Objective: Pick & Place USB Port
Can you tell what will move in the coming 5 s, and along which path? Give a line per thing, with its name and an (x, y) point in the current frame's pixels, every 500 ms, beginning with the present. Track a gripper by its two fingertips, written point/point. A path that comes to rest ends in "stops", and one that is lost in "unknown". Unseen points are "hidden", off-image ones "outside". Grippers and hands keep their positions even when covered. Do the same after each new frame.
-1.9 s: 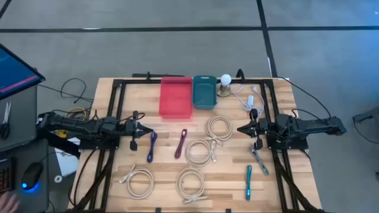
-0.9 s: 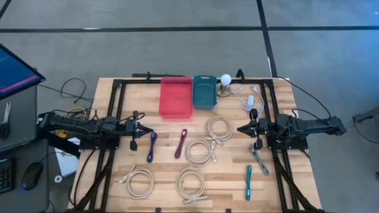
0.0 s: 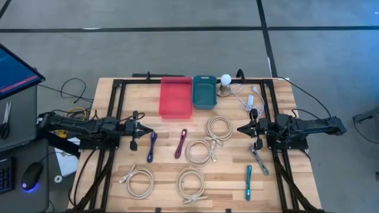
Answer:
robot's left gripper: (154, 131)/(154, 131) (154, 130)/(154, 131) (154, 130)/(154, 130) (153, 128)/(153, 129) (149, 123)/(149, 124) (146, 118)/(146, 118) (156, 116)/(156, 117) (149, 104)/(149, 104) (150, 98)/(150, 98) stops
robot's right gripper: (237, 129)/(237, 129) (237, 129)/(237, 129) (237, 129)/(237, 129) (237, 129)/(237, 128) (241, 120)/(240, 120) (245, 112)/(245, 111) (248, 108)/(248, 108) (249, 104)/(249, 103) (245, 103)/(245, 103) (231, 108)/(231, 108) (224, 110)/(225, 110)

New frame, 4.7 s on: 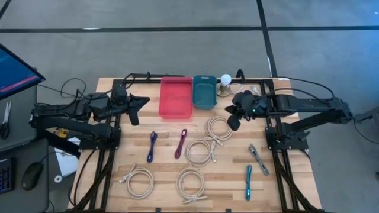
coiled beige cable: (219, 130) (219, 130) (219, 130) (219, 130) (219, 130) (219, 130) (219, 130) (220, 130) (223, 134) (224, 134) (219, 119)
robot's right gripper: (225, 108)/(225, 108) (224, 110)/(224, 110) (223, 107)/(223, 107) (224, 106)/(225, 106) (233, 117)/(236, 115) (229, 123)/(235, 119) (226, 127)/(230, 123) (226, 128)/(230, 125) (231, 130)/(232, 129) (229, 124)/(229, 124) (229, 109)/(229, 109)

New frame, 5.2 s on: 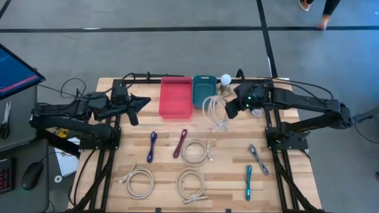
coiled beige cable: (216, 112) (197, 105) (189, 103) (182, 101) (177, 102) (176, 103) (176, 100) (177, 95) (180, 91) (179, 92) (178, 95)
robot's left gripper: (151, 99)/(151, 99) (164, 101)/(164, 103) (166, 100)/(167, 104) (166, 100)/(166, 103) (166, 100)/(167, 103) (166, 100)/(166, 102) (166, 101)/(166, 101) (165, 91)/(165, 91) (173, 91)/(173, 91) stops
robot's right gripper: (225, 104)/(225, 104) (207, 95)/(207, 95) (190, 87)/(190, 87) (183, 88)/(183, 88) (182, 89)/(182, 89) (182, 90)/(182, 90) (182, 90)/(183, 89) (196, 81)/(199, 76) (217, 78)/(220, 74) (229, 76)/(232, 72) (229, 76)/(232, 72)

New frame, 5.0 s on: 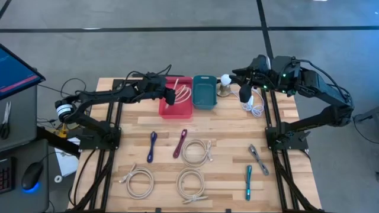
robot's left gripper: (175, 90)/(175, 91) (177, 90)/(179, 92) (155, 85)/(155, 87) (155, 96)/(155, 97) stops
robot's right gripper: (229, 76)/(232, 72) (230, 76)/(232, 72) (229, 78)/(231, 74) (221, 87)/(223, 83) (242, 104)/(245, 101) (253, 120)/(256, 117) (251, 137)/(254, 135) (247, 151)/(250, 147) (244, 158)/(246, 154) (241, 161)/(243, 157) (240, 159)/(242, 155)

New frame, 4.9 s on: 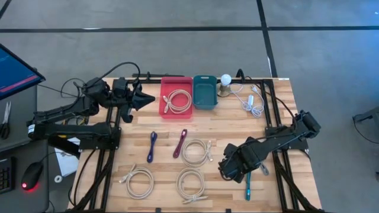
gray USB cable: (259, 160) (259, 160) (259, 160) (259, 160) (259, 160) (259, 160) (258, 160) (258, 160) (256, 157) (255, 154) (246, 137)
robot's right gripper: (241, 161)/(243, 156) (241, 146)/(243, 143) (255, 139)/(256, 136) (266, 150)/(268, 147) (261, 157)/(265, 153) (257, 161)/(261, 156) (258, 162)/(261, 159) (257, 165)/(259, 163) (259, 163)/(259, 163) (257, 156)/(257, 155) (244, 137)/(244, 137)

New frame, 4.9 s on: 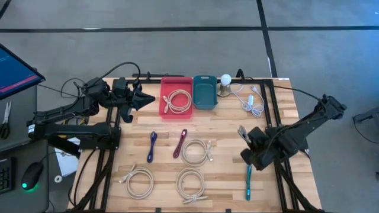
gray USB cable: (249, 141) (235, 120) (223, 96) (214, 90) (206, 84) (204, 87) (204, 88) (205, 88) (206, 91) (205, 92) (205, 93)
robot's right gripper: (248, 142)/(248, 142) (235, 122)/(235, 122) (222, 101)/(222, 101) (208, 91)/(208, 91) (202, 84)/(202, 84) (202, 87)/(202, 87) (203, 89)/(203, 89) (204, 89)/(204, 88) (206, 91)/(206, 91) (202, 92)/(202, 92) (201, 98)/(201, 97)

